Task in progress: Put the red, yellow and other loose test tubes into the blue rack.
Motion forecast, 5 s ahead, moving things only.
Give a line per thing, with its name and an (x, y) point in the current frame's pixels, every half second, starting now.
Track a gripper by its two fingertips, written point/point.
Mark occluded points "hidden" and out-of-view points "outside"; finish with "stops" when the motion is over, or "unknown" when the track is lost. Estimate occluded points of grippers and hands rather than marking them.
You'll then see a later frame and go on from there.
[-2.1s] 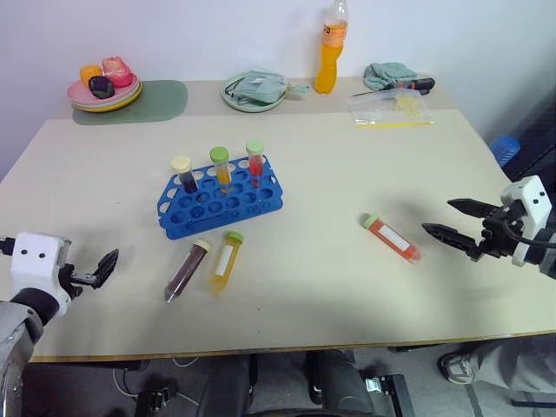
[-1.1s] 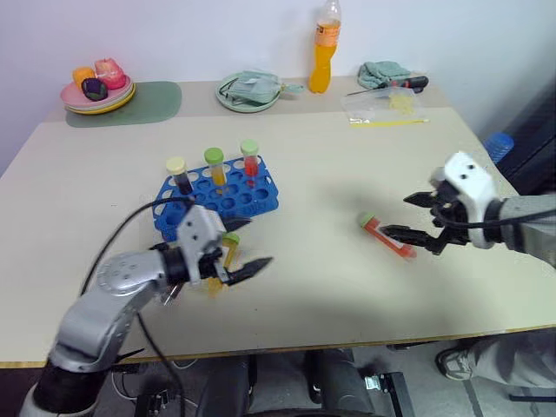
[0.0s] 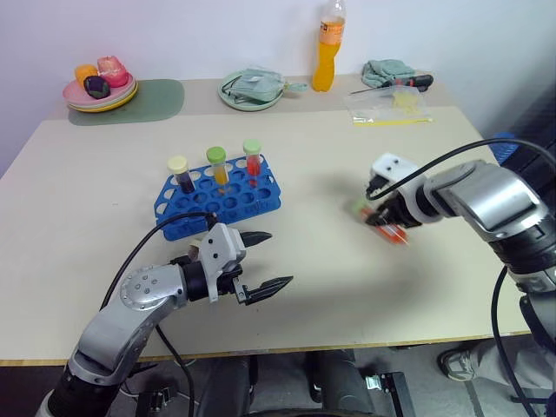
red test tube with green cap: (382, 222) (311, 181) (261, 163) (258, 170) (256, 178) (259, 187) (261, 186) (268, 185) (266, 185) (264, 186) (272, 185)
yellow test tube with green cap: hidden hidden (219, 264) (219, 264) (219, 264) (219, 264) (223, 264) (236, 264) (229, 253) (216, 205) (217, 160)
left gripper: (294, 277)/(273, 235) (257, 243)/(228, 213) (226, 215)/(191, 195) (229, 225)/(194, 204) (226, 231)/(191, 210) (209, 231)/(175, 210) (235, 264)/(209, 238) (250, 269)/(226, 256) (237, 258)/(220, 249) (226, 206)/(205, 199) (230, 156)/(207, 153)
right gripper: (366, 222)/(381, 208) (298, 177)/(314, 168) (251, 156)/(268, 151) (248, 163)/(264, 157) (249, 171)/(266, 160) (271, 189)/(291, 162) (303, 242)/(309, 205) (304, 249)/(308, 210) (302, 247)/(308, 208) (305, 234)/(317, 199) (305, 213)/(325, 190)

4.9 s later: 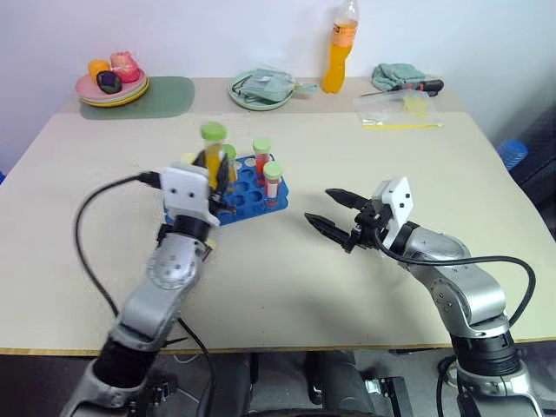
yellow test tube with green cap: (214, 158) (230, 169) (237, 175) (238, 176) (235, 190) (228, 194) (226, 194) (230, 192) stops
dark test tube with cream cap: (192, 268) hidden (191, 268) (191, 268) (191, 268) (185, 270) (183, 272) (185, 269) (180, 253) (179, 191) (198, 182)
left gripper: (227, 154)/(204, 151) (242, 164)/(221, 161) (248, 169)/(230, 165) (249, 171)/(231, 167) (253, 180)/(222, 169) (202, 175)/(156, 155) (175, 264)/(141, 240) (197, 271)/(172, 254) (190, 250)/(173, 242) (191, 182)/(169, 178) (207, 176)/(186, 173)
right gripper: (304, 214)/(325, 190) (306, 212)/(328, 190) (307, 211)/(329, 189) (303, 220)/(324, 196) (296, 236)/(314, 210) (299, 237)/(315, 211) (293, 238)/(308, 209) (291, 243)/(307, 215) (288, 245)/(304, 217) (281, 242)/(297, 214) (275, 242)/(290, 213)

